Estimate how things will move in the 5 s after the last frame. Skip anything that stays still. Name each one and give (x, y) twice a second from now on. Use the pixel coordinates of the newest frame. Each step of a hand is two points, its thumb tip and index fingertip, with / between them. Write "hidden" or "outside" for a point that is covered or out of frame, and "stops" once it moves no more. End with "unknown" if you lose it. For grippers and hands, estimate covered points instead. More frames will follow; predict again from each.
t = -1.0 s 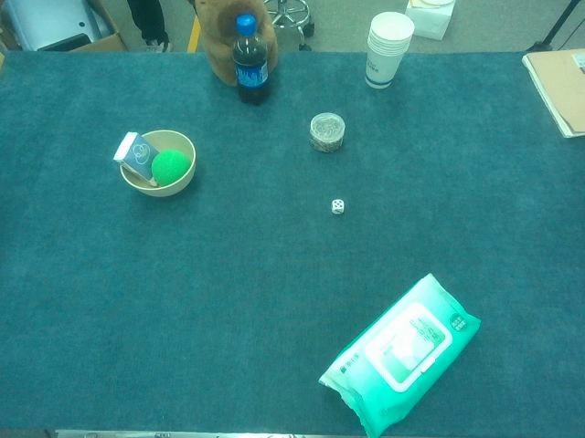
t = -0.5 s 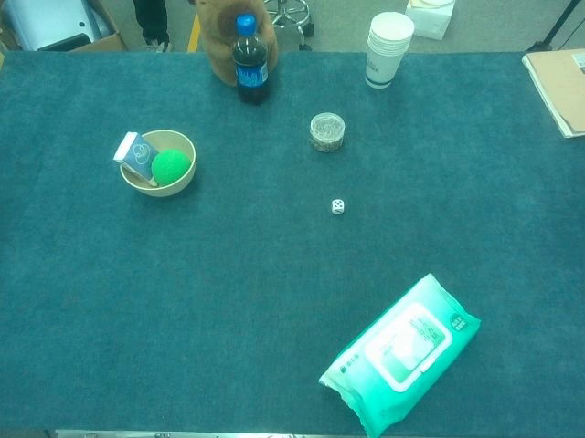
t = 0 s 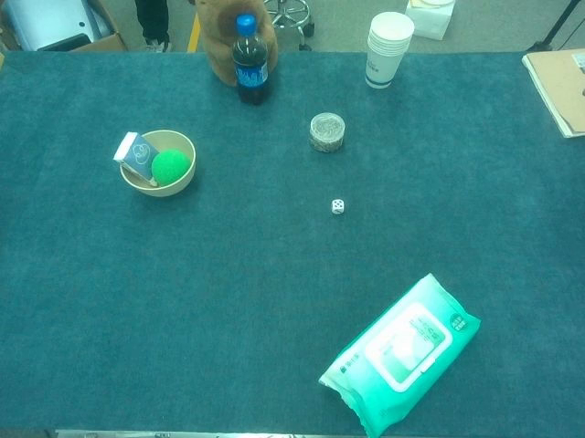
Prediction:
small white die: (338, 206) (338, 206) (338, 206) (338, 206) (338, 206) (338, 206) (338, 206) (338, 206) (338, 206) (344, 207) (352, 207)
silver five-fingered robot hand: outside (583, 105)/(546, 89) (506, 99)/(454, 89) (441, 105)/(395, 103) (400, 144)/(368, 153) (377, 169)/(350, 181) (360, 177)/(337, 191) (349, 185)/(327, 197) (349, 193)/(325, 205) (354, 193)/(335, 208) (364, 190)/(350, 208)

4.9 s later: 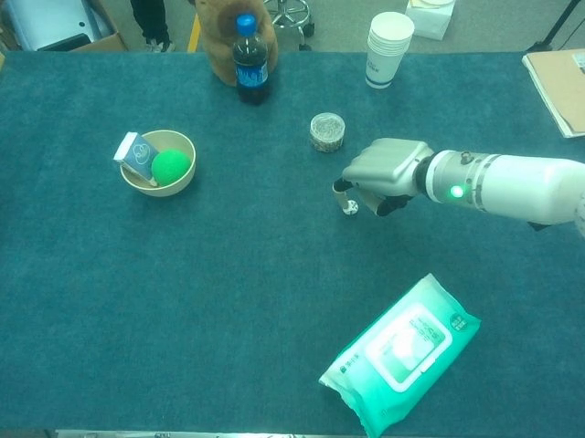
small white die: (351, 207) (355, 207) (355, 207) (355, 207) (355, 207) (355, 207) (350, 202) (346, 195) stops
silver five-fingered robot hand: (361, 191)/(346, 209) (374, 186)/(362, 203) (377, 190)/(363, 207) (375, 192)/(364, 211) (374, 193)/(363, 214) (372, 192)/(363, 213) (368, 188)/(356, 206) (367, 181)/(350, 196) (368, 173)/(347, 188) (416, 139)/(386, 147) (522, 105)/(468, 99)

